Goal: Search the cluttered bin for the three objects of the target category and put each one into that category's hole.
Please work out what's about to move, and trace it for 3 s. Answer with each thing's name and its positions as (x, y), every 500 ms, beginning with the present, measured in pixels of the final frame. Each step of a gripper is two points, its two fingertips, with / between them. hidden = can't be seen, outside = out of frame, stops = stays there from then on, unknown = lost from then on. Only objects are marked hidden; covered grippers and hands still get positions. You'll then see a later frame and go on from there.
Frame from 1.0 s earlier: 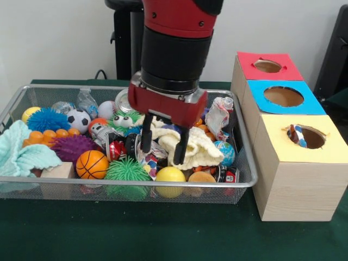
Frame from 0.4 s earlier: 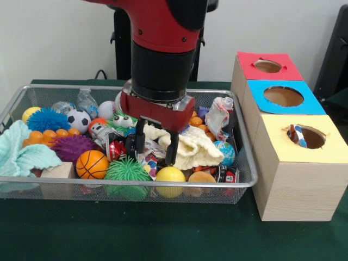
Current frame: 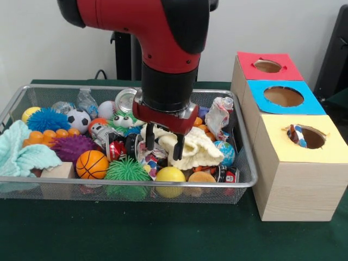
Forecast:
crushed red and black can: (123, 147) (124, 148) (124, 148) (121, 146) (117, 144) (120, 145) (119, 146)
cream knitted cloth: (184, 145) (185, 146) (185, 146) (186, 146) (188, 146) (191, 146) (191, 146)
gripper: (169, 157)/(148, 150) (173, 158)/(154, 152) (169, 162)/(149, 156) (161, 160)/(141, 153) (156, 158)/(137, 151) (155, 167)/(138, 160) (148, 167)/(148, 167)

